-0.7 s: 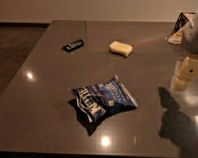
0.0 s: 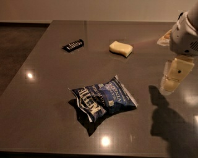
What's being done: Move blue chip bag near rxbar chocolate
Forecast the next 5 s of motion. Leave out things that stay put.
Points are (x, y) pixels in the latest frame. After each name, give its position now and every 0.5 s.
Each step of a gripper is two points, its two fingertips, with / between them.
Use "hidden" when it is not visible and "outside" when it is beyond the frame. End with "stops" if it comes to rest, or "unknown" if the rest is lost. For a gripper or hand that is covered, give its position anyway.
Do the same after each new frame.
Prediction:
blue chip bag: (103, 99) (103, 99) (103, 99) (103, 99) (103, 99) (103, 95) (96, 86) (85, 74) (73, 62) (64, 54) (64, 55)
robot gripper: (164, 93)/(158, 43) (141, 102)/(133, 52) (122, 114)/(110, 63) (113, 121)/(98, 71) (102, 119)/(90, 80) (99, 111)/(92, 87) (91, 96)/(87, 82) (80, 80)/(77, 70) (67, 67)/(65, 59) (59, 59)/(58, 51) (60, 60)/(58, 52)

